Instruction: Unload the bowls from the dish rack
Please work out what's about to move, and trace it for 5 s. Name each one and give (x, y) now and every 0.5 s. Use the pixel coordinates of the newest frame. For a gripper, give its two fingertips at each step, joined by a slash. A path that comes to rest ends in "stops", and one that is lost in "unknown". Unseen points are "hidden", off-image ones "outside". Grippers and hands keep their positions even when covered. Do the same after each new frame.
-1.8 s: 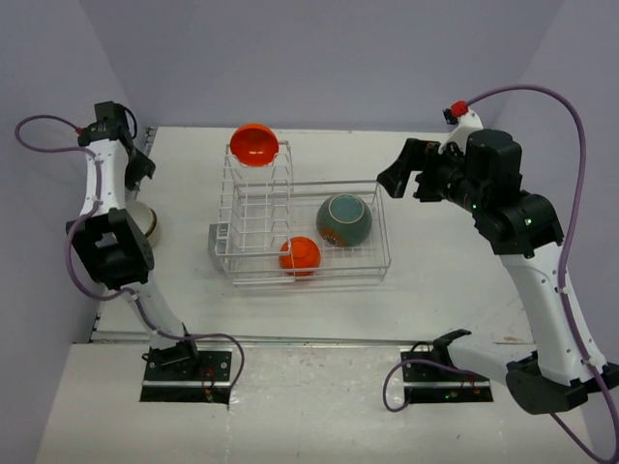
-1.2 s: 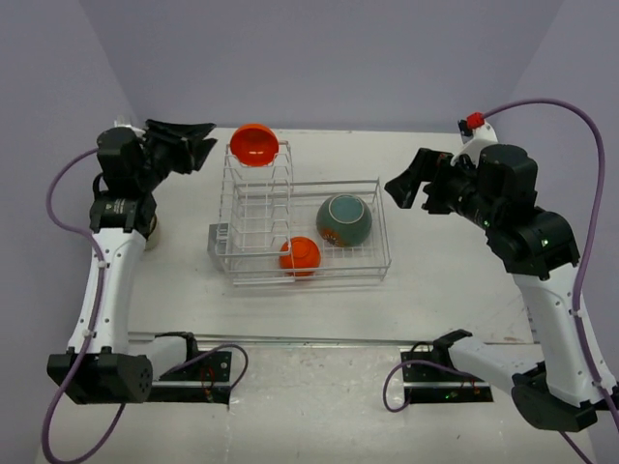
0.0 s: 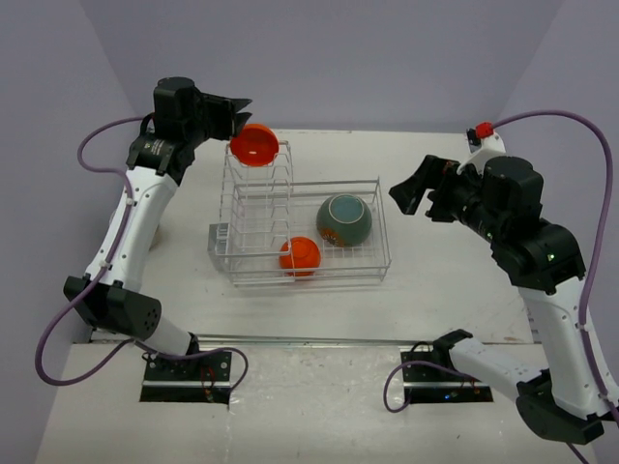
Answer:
robot's left gripper: (249, 111)/(249, 101) (248, 130)/(248, 120) (249, 135)/(250, 125) (253, 135)/(255, 124) (256, 127)/(257, 119) (260, 120)/(260, 118) (256, 130)/(256, 128) (253, 132)/(254, 131) (270, 125)/(270, 123) stops
robot's right gripper: (392, 189)/(428, 192) (392, 192)/(428, 195) (393, 192)/(429, 195) (391, 192)/(427, 194) (390, 189)/(426, 190) (390, 189)/(426, 189) (390, 188)/(426, 189) (389, 189)/(426, 190) (383, 193)/(417, 191) (365, 197)/(377, 196) (320, 213)/(320, 213)

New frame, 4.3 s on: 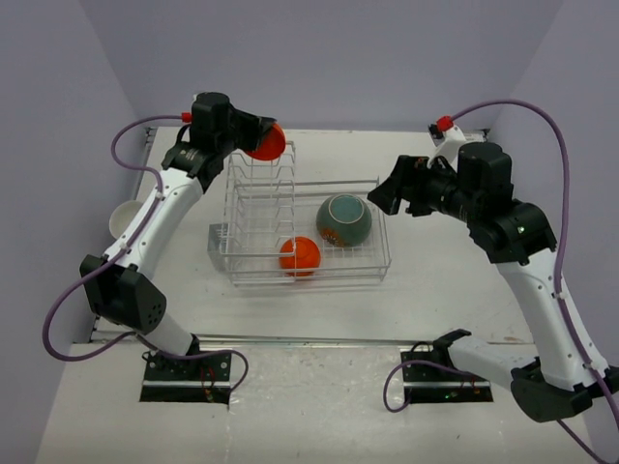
orange bowl: (263, 140) (263, 141) (262, 141) (259, 142) (259, 142) (258, 139) (258, 129) (253, 118) (203, 133) (154, 161) (143, 186)
robot's left gripper: (274, 122)/(274, 121) (274, 122)/(274, 120) (272, 124)/(272, 123) (268, 124)/(268, 123) (268, 123)/(268, 123) (266, 126)/(266, 125) (262, 128)/(262, 128) (260, 106)/(260, 105) (198, 115)/(199, 115) (167, 143)/(167, 142) (149, 172)/(150, 172)
robot's right gripper: (370, 194)/(398, 192) (344, 205)/(344, 205) (298, 214)/(298, 214) (281, 222)/(281, 222) (279, 223)/(279, 223) (278, 224)/(278, 224) (277, 223)/(277, 223) (277, 223)/(277, 223) (275, 214)/(276, 214) (324, 160)/(324, 160) (387, 189)/(387, 189)

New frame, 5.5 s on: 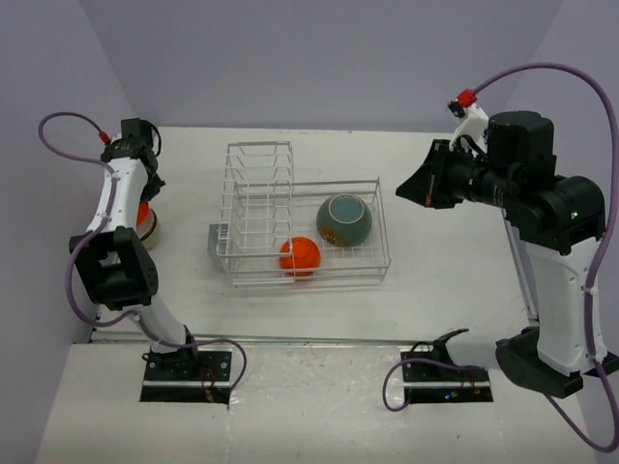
large green bowl: (344, 220) (344, 220) (344, 220) (344, 220) (344, 220) (344, 220) (344, 220) (344, 220) (344, 220) (343, 220) (324, 219)
robot's left gripper: (145, 200)/(145, 200) (144, 210)/(144, 209) (147, 213)/(148, 212) (147, 212)/(160, 205) (153, 199)/(165, 190) (189, 184)/(197, 174) (213, 186)/(213, 186) (219, 191)/(219, 191) (227, 198)/(227, 198) (232, 197)/(232, 197) (233, 199)/(233, 199)
robot's right gripper: (398, 189)/(398, 189) (403, 190)/(403, 190) (403, 202)/(403, 202) (388, 212)/(394, 212) (354, 227)/(376, 230) (322, 240)/(346, 245) (331, 228)/(333, 228) (332, 207)/(332, 207) (345, 203)/(345, 203) (342, 207)/(342, 207) (312, 205)/(312, 205)

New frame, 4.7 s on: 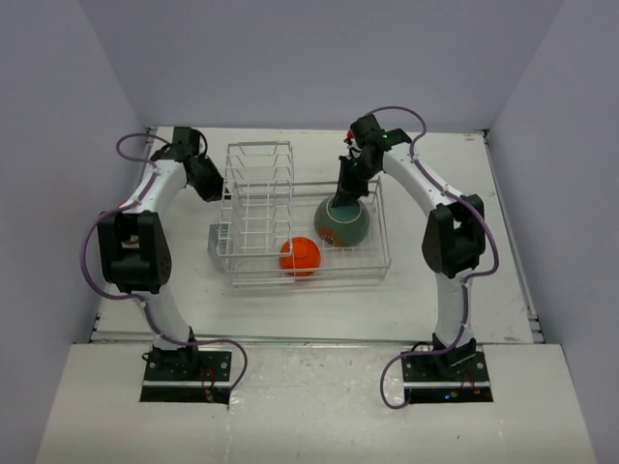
large green bowl: (341, 220) (319, 218) (313, 217) (314, 217) (314, 217) (307, 217) (288, 220) stops
orange bowl: (300, 256) (295, 256) (290, 256) (291, 256) (292, 256) (284, 256) (260, 256) stops
robot's right gripper: (334, 206)/(334, 206) (305, 203)/(305, 203) (290, 199)/(290, 199) (325, 175)/(326, 175) (347, 206)/(347, 206) (337, 214)/(337, 214) (300, 208)/(300, 208) (300, 214)/(300, 214) (287, 214)/(287, 214) (320, 195)/(320, 196) (318, 216)/(319, 216)

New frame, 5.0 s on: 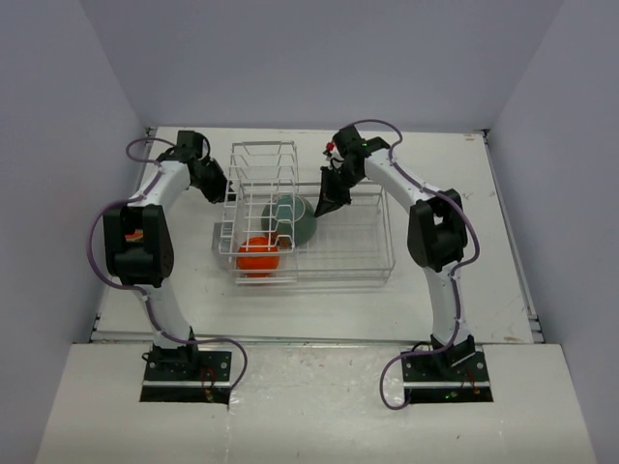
large green bowl: (289, 220) (284, 218) (285, 218) (286, 219) (287, 219) (287, 219) (285, 218) (285, 217) (284, 216) (277, 212) (274, 209)
robot's right gripper: (316, 216)/(317, 216) (306, 215)/(307, 215) (296, 208)/(319, 222) (292, 205)/(311, 225) (299, 213)/(317, 234) (293, 211)/(312, 232) (290, 211)/(309, 231) (290, 212)/(308, 229) (289, 210)/(309, 225) (283, 204)/(301, 219) (281, 203)/(294, 219)

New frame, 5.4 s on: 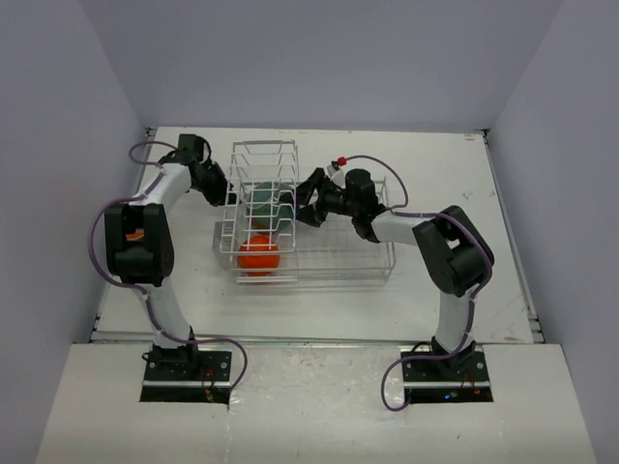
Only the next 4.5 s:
large green bowl: (273, 208) (270, 206) (267, 204) (265, 202) (272, 206) (279, 209) (307, 202) (349, 204) (417, 217) (484, 231)
robot's left gripper: (241, 202)/(241, 202) (242, 202)/(242, 202) (243, 204)/(243, 204) (243, 204)/(243, 204) (243, 202)/(243, 202) (244, 201)/(244, 201) (244, 199)/(244, 199) (244, 197)/(244, 197) (242, 191)/(242, 191) (243, 188)/(243, 188)
robot's right gripper: (281, 200)/(288, 215) (278, 199)/(280, 208) (272, 194)/(272, 199) (270, 192)/(269, 194) (270, 191)/(270, 194) (281, 196)/(281, 198) (305, 194)/(305, 196) (337, 186)/(337, 187) (428, 143)/(429, 145) (464, 211)/(467, 212)

